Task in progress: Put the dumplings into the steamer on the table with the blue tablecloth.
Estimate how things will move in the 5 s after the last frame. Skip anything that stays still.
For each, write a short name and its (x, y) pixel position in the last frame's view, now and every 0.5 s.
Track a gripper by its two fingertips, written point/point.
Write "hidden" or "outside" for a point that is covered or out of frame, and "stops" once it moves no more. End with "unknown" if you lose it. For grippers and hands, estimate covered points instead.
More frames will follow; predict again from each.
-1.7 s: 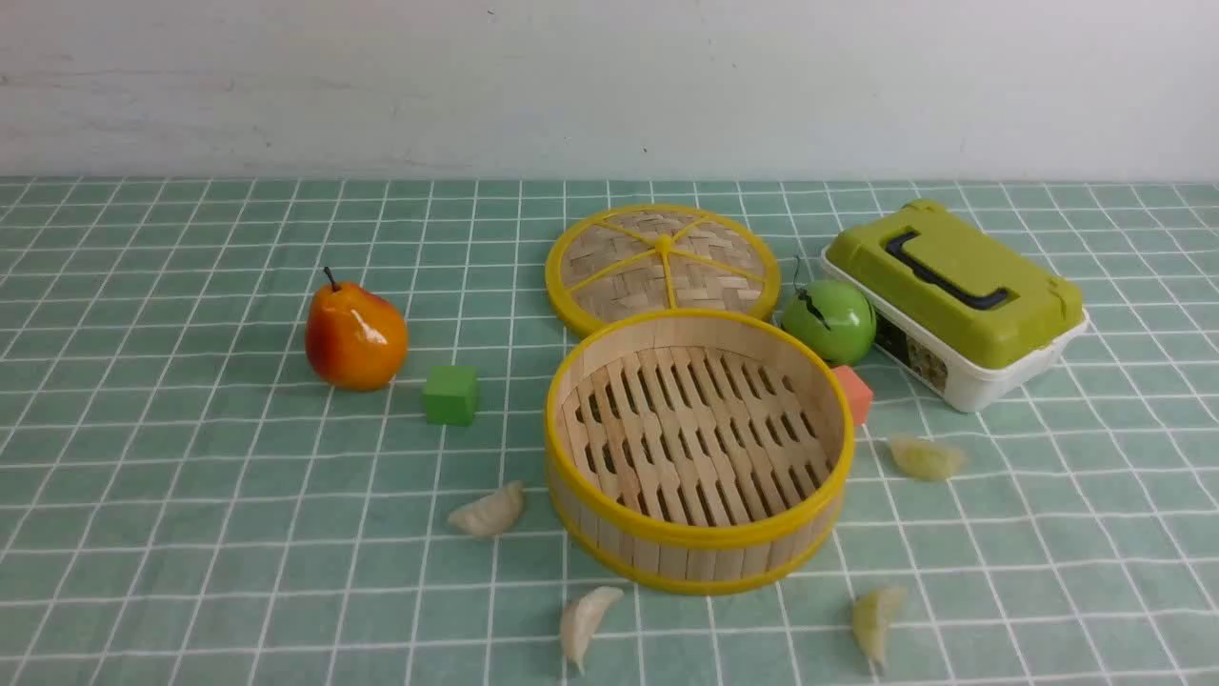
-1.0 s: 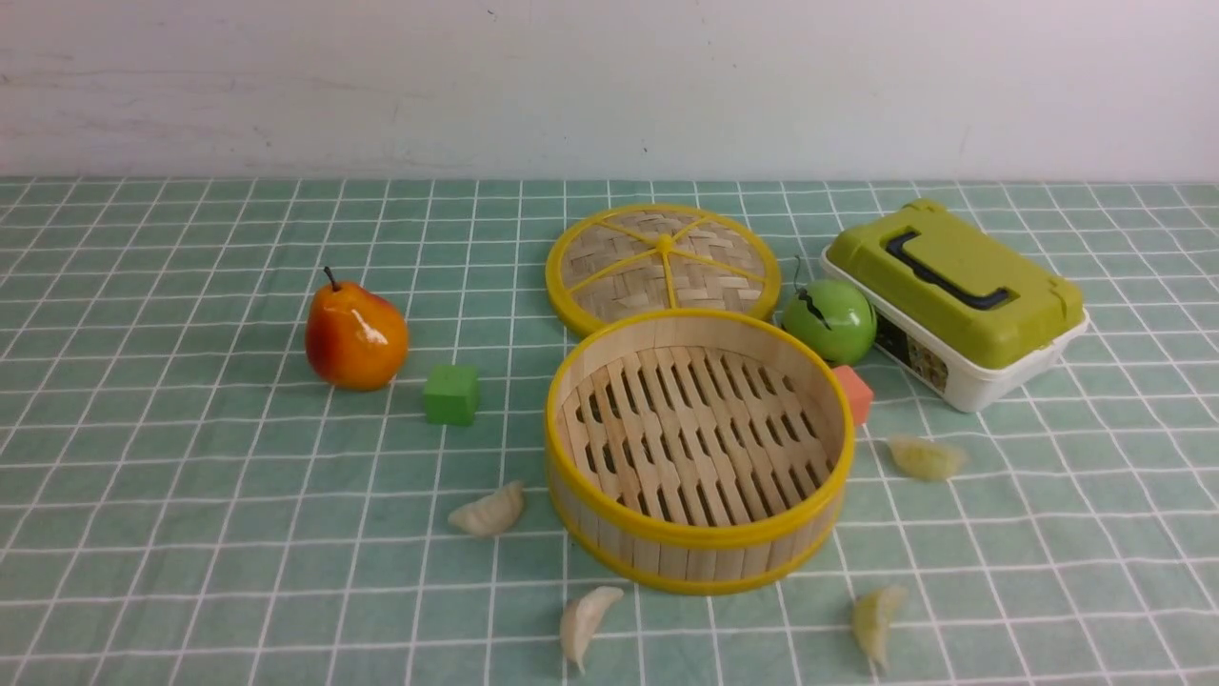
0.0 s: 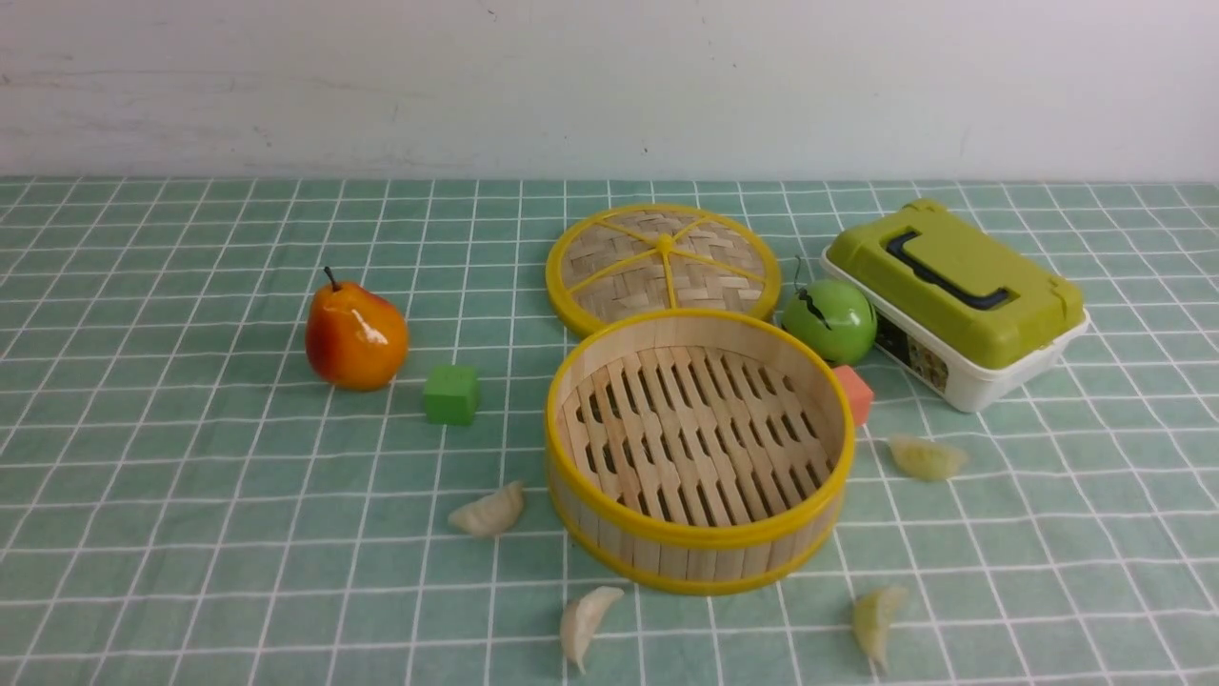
white dumpling: (490, 511) (490, 511) (490, 511) (490, 511) (490, 511) (490, 511) (535, 487) (647, 428) (735, 390) (731, 404) (731, 402)
robot's left gripper: outside outside (80, 649)/(83, 626) (63, 524)/(63, 524) (260, 529)/(293, 539) (440, 457)/(495, 509) (494, 512)/(516, 535) (627, 324)/(653, 333) (741, 380)/(766, 383) (670, 344)/(745, 363) (568, 297)/(662, 323)
robot's right gripper: outside outside outside outside (1103, 633)/(1104, 632) (1105, 639)/(1107, 637) (1107, 646)/(1110, 644) outside outside outside outside

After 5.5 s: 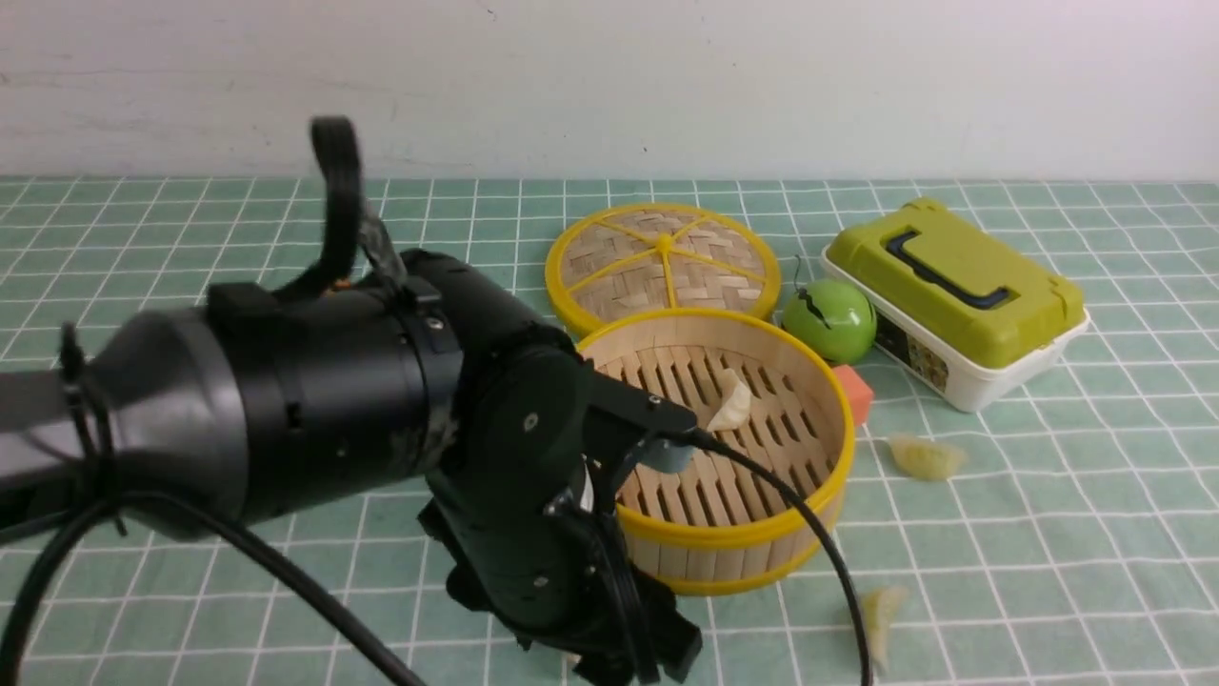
white dumpling: (587, 621) (588, 606) (590, 590) (648, 425) (666, 393) (668, 398) (668, 398) (668, 398) (668, 398) (668, 398) hidden
pale green dumpling: (876, 621) (876, 621) (876, 621) (876, 621) (876, 621) (876, 621) (876, 621) (876, 624) (892, 615) (814, 505) (693, 452)
robot's left gripper: (541, 626)/(622, 675) (554, 601)/(617, 652) (577, 613)/(604, 630) (635, 352)/(666, 357) (649, 393)/(678, 398) (602, 298)/(665, 313) (479, 156)/(479, 156) (258, 545)/(258, 545) (222, 555)/(222, 555) (209, 567)/(209, 567) (225, 541)/(225, 541)
robot's right gripper: outside outside outside outside outside outside (974, 636)/(1034, 622) (850, 619)/(916, 608) (842, 630)/(881, 628) (823, 467)/(852, 458) (657, 486)/(681, 475)

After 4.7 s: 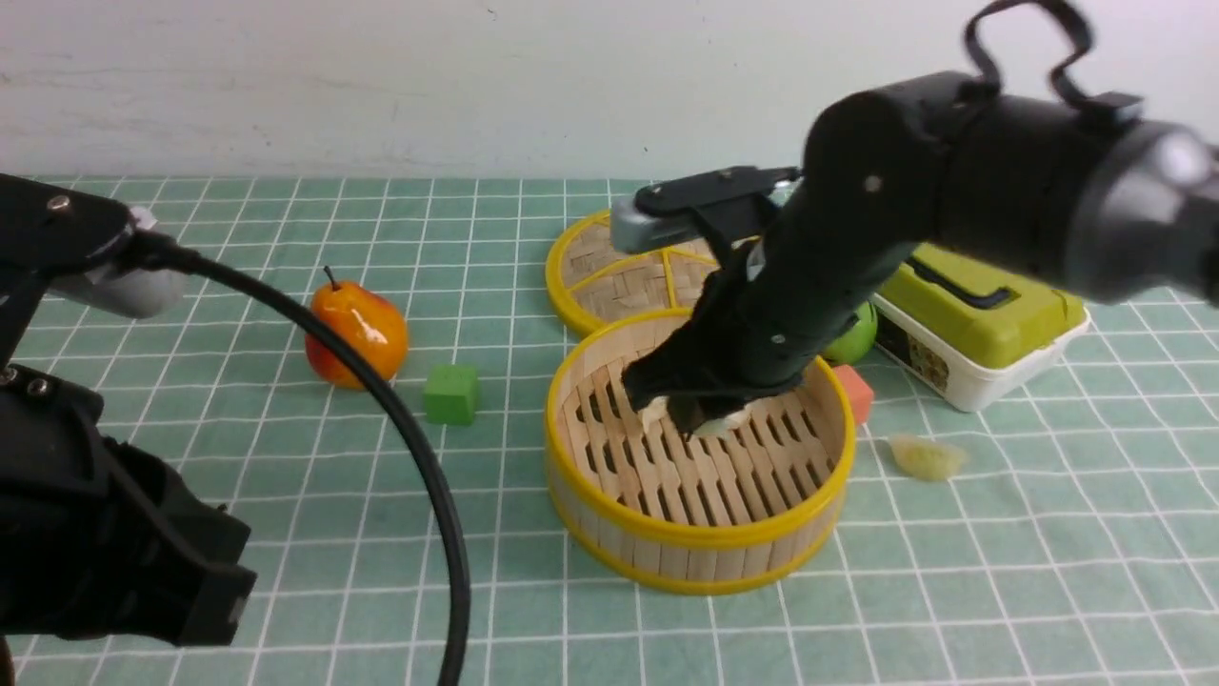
pale green dumpling: (712, 414) (680, 478) (670, 471) stops
pale green dumpling: (926, 457) (926, 457) (926, 457) (930, 459) (937, 406) (782, 422) (743, 458) stops
robot's left gripper: (225, 545)/(225, 545) (217, 535)/(217, 535) (206, 539)/(208, 540) (220, 541)/(224, 543) (221, 542)/(226, 544) (220, 541)/(226, 544) (214, 538)/(224, 542) outside outside outside outside
robot's right gripper: (684, 416)/(711, 406) (651, 488)/(696, 469) (895, 385)/(965, 341) (905, 463)/(939, 421) (919, 448)/(936, 430) (720, 421)/(745, 405) (707, 475)/(750, 453) (787, 304)/(823, 288) (976, 280)/(986, 276) outside outside

